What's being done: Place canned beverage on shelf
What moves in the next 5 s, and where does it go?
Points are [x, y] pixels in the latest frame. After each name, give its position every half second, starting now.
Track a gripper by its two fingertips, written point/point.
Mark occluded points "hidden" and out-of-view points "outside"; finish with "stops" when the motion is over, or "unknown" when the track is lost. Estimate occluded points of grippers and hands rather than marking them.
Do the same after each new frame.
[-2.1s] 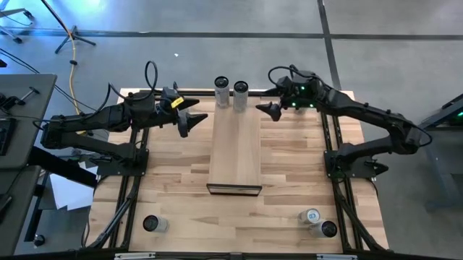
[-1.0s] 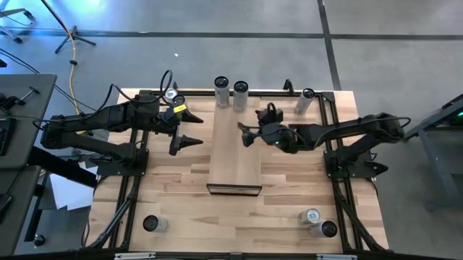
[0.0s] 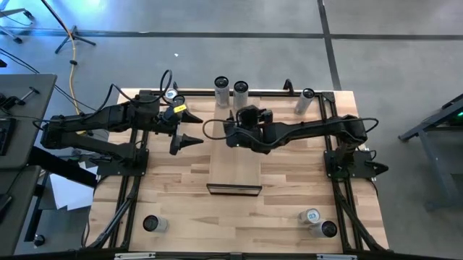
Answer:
robot's right gripper: [231, 111]/[251, 106] [228, 118]/[245, 109] [224, 118]/[242, 111] [232, 116]/[250, 110] [238, 123]/[256, 115] [232, 113]/[250, 104] [241, 108]/[246, 106] [242, 103]/[242, 103] [242, 101]/[242, 101] [243, 99]/[243, 99] [245, 102]/[245, 102]

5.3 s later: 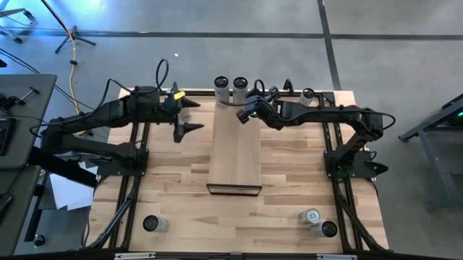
robot's left gripper: [200, 105]/[203, 123] [211, 103]/[213, 119] [212, 95]/[213, 108] [215, 93]/[217, 106] [216, 93]/[218, 106] [217, 94]/[218, 106] [214, 91]/[216, 103] [203, 81]/[206, 93] [197, 82]/[197, 94] [191, 83]/[190, 95] [191, 83]/[189, 94]
robot's right gripper: [249, 97]/[249, 97] [249, 96]/[249, 96] [247, 98]/[247, 98] [247, 97]/[247, 97] [244, 97]/[244, 97] [244, 96]/[244, 96] [246, 98]/[246, 98] [258, 91]/[258, 91] [266, 67]/[266, 67] [254, 91]/[260, 81] [250, 111]/[258, 99]

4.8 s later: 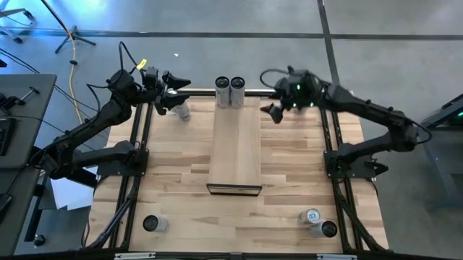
robot's right gripper: [260, 109]/[266, 99] [242, 104]/[251, 93] [236, 98]/[248, 89] [236, 96]/[247, 86] [234, 95]/[245, 85] [234, 93]/[245, 83] stops

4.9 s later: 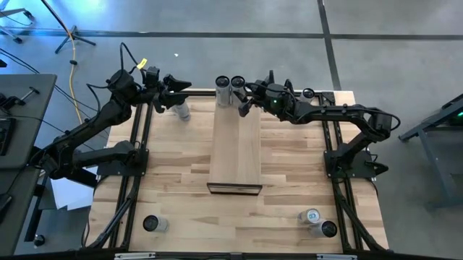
robot's right gripper: [236, 90]/[243, 83] [239, 88]/[245, 80] [240, 88]/[244, 80] [237, 92]/[239, 84] [237, 92]/[240, 82] [237, 92]/[241, 80] [237, 93]/[241, 81] [242, 93]/[245, 82] [249, 94]/[252, 83] [247, 98]/[247, 97] [245, 97]/[245, 97]

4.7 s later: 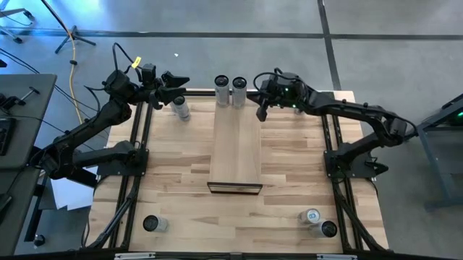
robot's left gripper: [190, 80]/[186, 88] [190, 80]/[186, 89] [190, 80]/[186, 89] [190, 80]/[186, 89] [190, 80]/[186, 89] [190, 80]/[186, 89] [190, 80]/[187, 91] [191, 81]/[189, 93] [193, 88]/[192, 98] [201, 112]/[197, 117] [170, 167]/[179, 175]
robot's right gripper: [247, 97]/[247, 97] [244, 96]/[244, 96] [244, 95]/[244, 95] [244, 96]/[244, 96] [245, 93]/[245, 93] [245, 90]/[245, 90] [256, 81]/[256, 81] [259, 82]/[259, 82] [257, 85]/[257, 85] [253, 95]/[253, 95] [254, 109]/[254, 109]

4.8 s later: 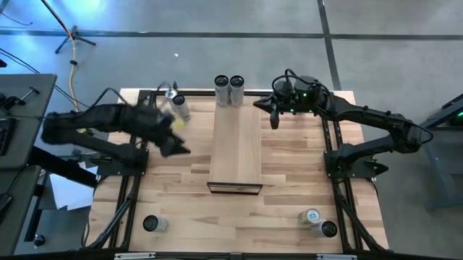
silver can with blue band: [156, 224] [156, 224] [156, 224] [156, 224] [156, 224] [156, 224] [158, 216] [177, 175] [201, 129] [213, 130] [221, 131]
robot's left gripper: [184, 144]/[189, 152] [153, 195]/[165, 204] [141, 216]/[153, 228] [142, 217]/[155, 230] [146, 219]/[158, 232] [147, 220]/[158, 231] [149, 217]/[154, 227] [164, 169]/[166, 176] [190, 123]/[192, 134] [213, 126]/[214, 138] [215, 122]/[216, 134]
robot's right gripper: [254, 104]/[254, 104] [256, 113]/[256, 113] [256, 111]/[256, 111] [256, 111]/[256, 111] [257, 109]/[257, 109] [257, 109]/[257, 109] [257, 109]/[257, 109] [252, 116]/[252, 116] [248, 122]/[248, 122] [258, 122]/[257, 115] [258, 127]/[262, 108]

